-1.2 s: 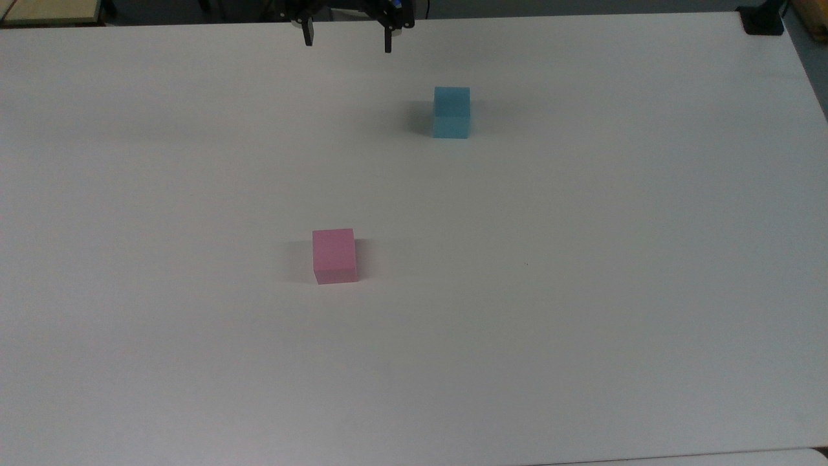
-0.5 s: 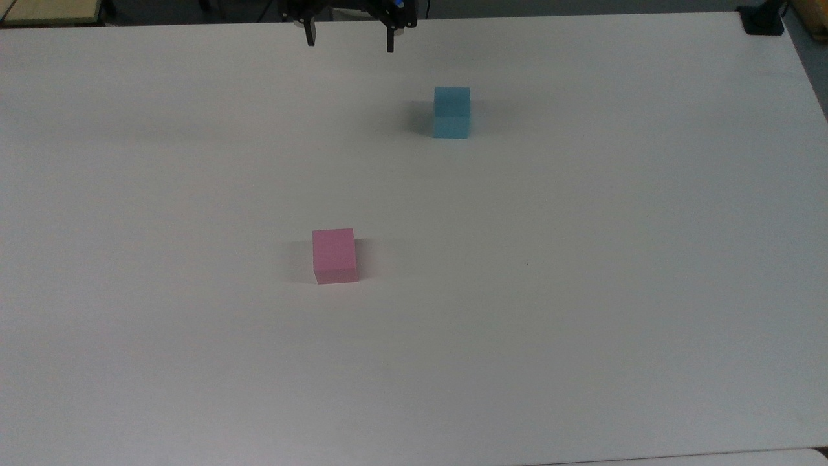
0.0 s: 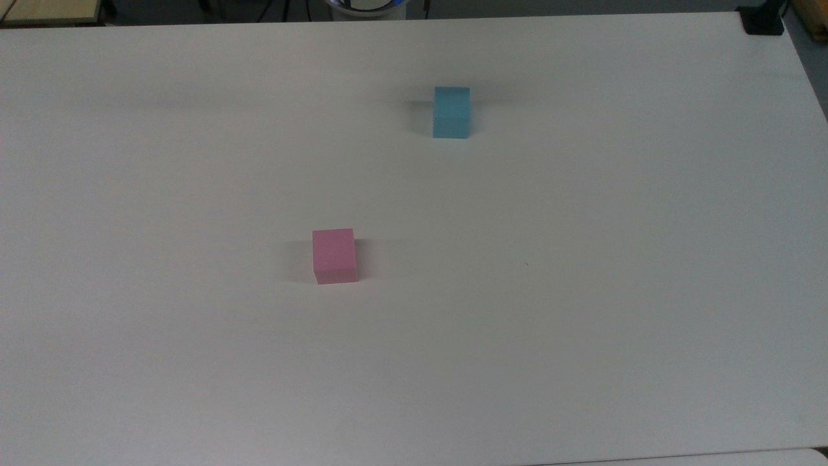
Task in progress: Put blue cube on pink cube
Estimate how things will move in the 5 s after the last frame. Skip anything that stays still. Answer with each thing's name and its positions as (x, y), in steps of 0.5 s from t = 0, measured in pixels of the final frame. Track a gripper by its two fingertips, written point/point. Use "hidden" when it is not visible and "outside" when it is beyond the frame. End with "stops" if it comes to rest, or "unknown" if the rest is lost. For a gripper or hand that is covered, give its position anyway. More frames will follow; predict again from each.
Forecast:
blue cube: (452, 113) (452, 113) (452, 113) (452, 113) (452, 113) (452, 113) (454, 106) (452, 55) (415, 16) (341, 75) (311, 163)
gripper: (348, 6)/(418, 7) outside (416, 29)/(474, 28) (419, 89)/(472, 87) (425, 99)/(477, 99) (430, 108)/(478, 108) (439, 113)/(470, 113) (430, 52)/(467, 51) (414, 3)/(456, 1) (297, 92)/(341, 90) (290, 169)/(332, 167)

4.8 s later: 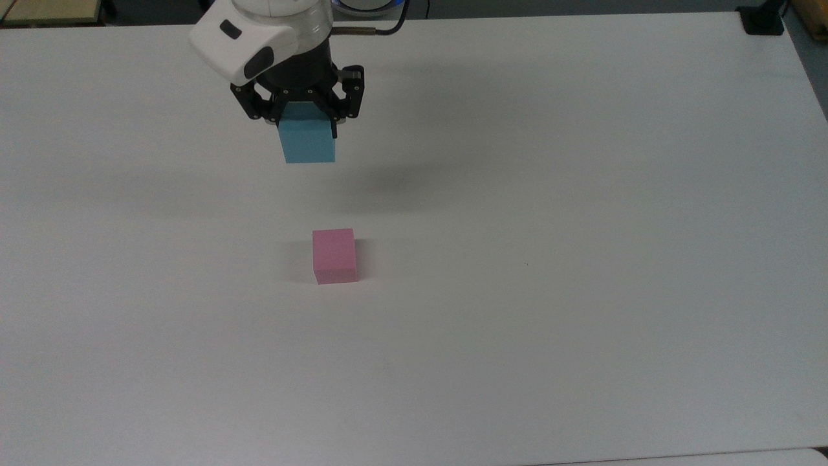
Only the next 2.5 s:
blue cube: (307, 128) (317, 203) (333, 230) (335, 238) stops
gripper: (287, 134)/(331, 132) (299, 207)/(339, 205) (318, 232)/(357, 230) (319, 239)/(357, 239) (310, 238)/(361, 237) (299, 234)/(363, 234)

